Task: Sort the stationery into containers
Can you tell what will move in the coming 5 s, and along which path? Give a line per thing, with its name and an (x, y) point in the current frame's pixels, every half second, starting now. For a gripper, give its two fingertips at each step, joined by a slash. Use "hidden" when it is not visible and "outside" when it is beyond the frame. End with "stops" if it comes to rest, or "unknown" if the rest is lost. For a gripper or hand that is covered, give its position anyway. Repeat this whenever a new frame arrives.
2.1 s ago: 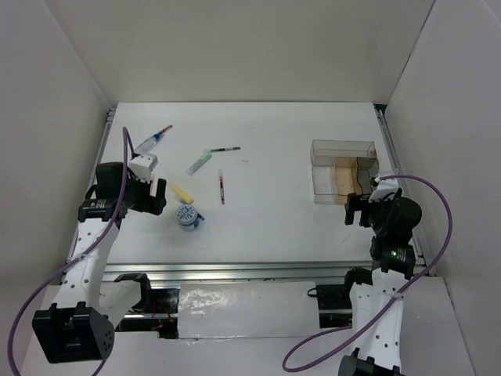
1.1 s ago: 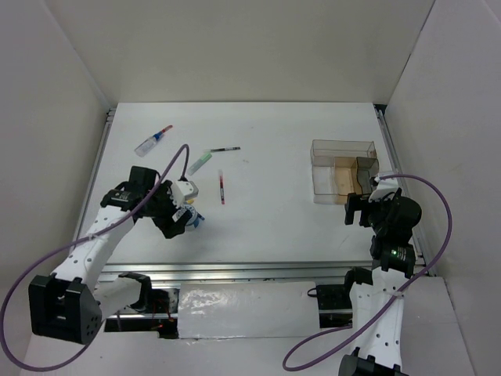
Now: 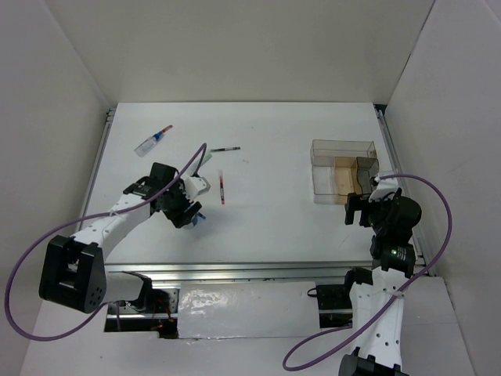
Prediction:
round blue-and-white jar: (187, 217) (223, 176) (260, 201) (266, 200) (266, 200) (266, 200) (266, 200) (266, 200) (267, 201) (284, 193) (360, 165)
robot's left gripper: (179, 207)/(190, 222) (213, 164)/(223, 181) (256, 192)/(265, 207) (257, 189)/(270, 206) (179, 153)/(202, 166) (147, 184)/(172, 191) (141, 185)/(167, 190) (140, 188)/(166, 193) (141, 188)/(167, 193) (142, 188)/(167, 193) (146, 188)/(170, 193)
robot's right gripper: (346, 204)/(374, 201) (346, 204)/(374, 201) (346, 202)/(374, 199) (344, 199)/(372, 194) (306, 199)/(327, 183) (269, 202)/(286, 184) (263, 212)/(281, 196) (257, 204)/(273, 190) (259, 205)/(273, 192) (274, 192)/(289, 182) (367, 165)/(388, 164)

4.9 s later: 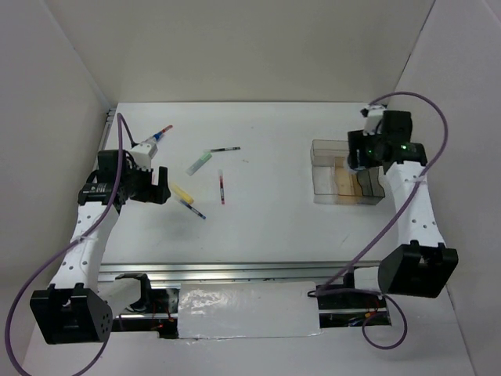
round blue-and-white jar: (356, 162) (383, 180) (376, 180) (374, 181) (372, 183) (372, 185) (372, 185) (372, 185) (372, 185) (372, 185) hidden
blue pen: (190, 208) (190, 208) (190, 208) (190, 208) (190, 208) (190, 208) (190, 208) hidden hidden hidden (226, 203)
robot's left gripper: (145, 188)/(170, 193) (147, 187)/(171, 191) (147, 186)/(171, 191) (148, 185)/(172, 190) (141, 181)/(166, 185) (151, 179)/(169, 184) (189, 195)/(191, 206) (196, 207)/(195, 216) (197, 216)/(196, 219) (201, 197)/(200, 199) (237, 213)/(236, 214)
robot's right gripper: (349, 161)/(369, 158) (377, 175)/(397, 175) (369, 174)/(388, 174) (367, 175)/(386, 176) (363, 177)/(383, 177) (356, 178)/(378, 178) (327, 171)/(347, 167) (326, 178)/(346, 175) (329, 179)/(349, 178) (293, 173)/(308, 169) (257, 177)/(263, 177)

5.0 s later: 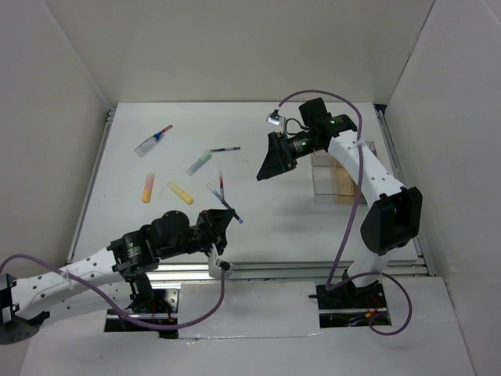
blue pen: (225, 203) (245, 198) (283, 179) (323, 159) hidden hidden hidden hidden hidden hidden hidden
robot's left gripper: (234, 211)/(234, 212) (255, 209)/(254, 210) (255, 210)/(254, 211) (245, 198)/(239, 213) (194, 139)/(210, 167) (167, 160)/(189, 178) (157, 167)/(180, 182) (171, 165)/(193, 174) (206, 163)/(218, 167) (215, 189)/(227, 192) (221, 194)/(228, 196)
robot's right gripper: (257, 178)/(264, 177) (248, 187)/(250, 189) (238, 196)/(239, 196) (265, 179)/(265, 178) (349, 133)/(349, 132) (347, 127)/(348, 127) (343, 143)/(344, 141) (341, 149)/(344, 140) (339, 125)/(350, 119) (331, 153)/(341, 151) (332, 151)/(341, 149)

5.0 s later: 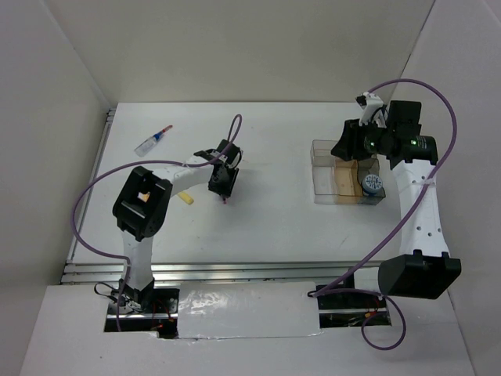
red pen: (223, 187) (227, 187) (225, 161) (224, 134) (224, 124) (224, 126) (223, 126) (222, 124) (224, 126) (263, 124) (305, 125)
robot's left gripper: (221, 194)/(228, 196) (223, 195)/(223, 196) (219, 132)/(219, 132) (225, 135)/(226, 135) (225, 140)/(225, 140) (225, 141)/(225, 141) (224, 140)/(224, 140) (223, 138)/(223, 138) (225, 139)/(225, 140) (225, 143)/(229, 145) (197, 132)/(217, 137)
robot's right gripper: (332, 151)/(341, 149) (317, 153)/(324, 151) (299, 119)/(304, 112) (237, 128)/(240, 122) (226, 124)/(229, 120) (219, 127)/(222, 123) (223, 129)/(230, 120) (220, 129)/(230, 124) (219, 128)/(222, 127) (224, 127)/(224, 127) (305, 130)/(306, 129)

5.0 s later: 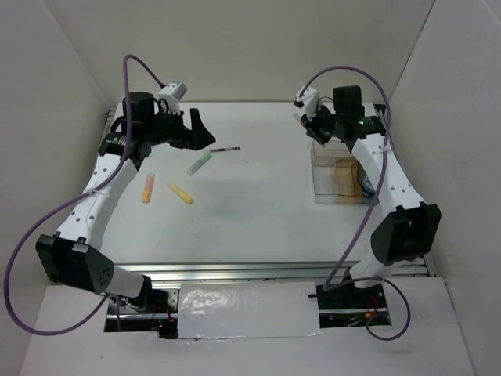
black pen: (223, 150) (223, 150) (223, 150) (223, 150) (223, 150) (223, 150) (228, 150) (251, 145) (253, 161) hidden hidden
robot's left gripper: (194, 134)/(215, 138) (177, 156)/(200, 157) (174, 163)/(197, 164) (186, 135)/(203, 145) (210, 139)/(219, 148) (212, 144)/(220, 151) (211, 155)/(213, 157) (241, 154)/(243, 155) (239, 184)/(241, 184) (241, 190)/(243, 190) (243, 192)/(244, 192)
robot's right gripper: (309, 133)/(310, 131) (339, 145)/(339, 143) (339, 149)/(340, 142) (341, 145)/(348, 130) (339, 152)/(356, 139) (336, 164)/(352, 154) (331, 165)/(346, 154) (304, 172)/(315, 153) (272, 187)/(273, 159) (255, 207)/(248, 179) (254, 203)/(249, 185)

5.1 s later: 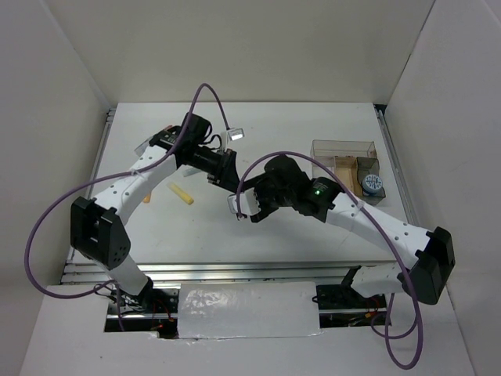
clear bottle with blue cap: (149, 144) (149, 144) hidden hidden hidden (149, 144) (149, 144) (149, 145) (151, 148) (157, 151) (165, 150)
robot's left gripper: (243, 193)/(245, 194) (237, 191)/(245, 194) (218, 171)/(231, 172) (211, 167)/(223, 165) (198, 162)/(212, 159) (183, 157)/(201, 155) (150, 112)/(166, 116) (146, 120)/(159, 122) (144, 149)/(155, 150) (152, 169)/(159, 170) (154, 164)/(170, 166)
robot's right gripper: (254, 202)/(248, 184) (255, 190)/(255, 188) (327, 156)/(327, 154) (340, 146)/(340, 144) (344, 152)/(344, 150) (345, 155)/(345, 144) (346, 123)/(352, 110) (333, 152)/(344, 140) (329, 155)/(340, 144) (326, 156)/(337, 145) (316, 162)/(328, 151)

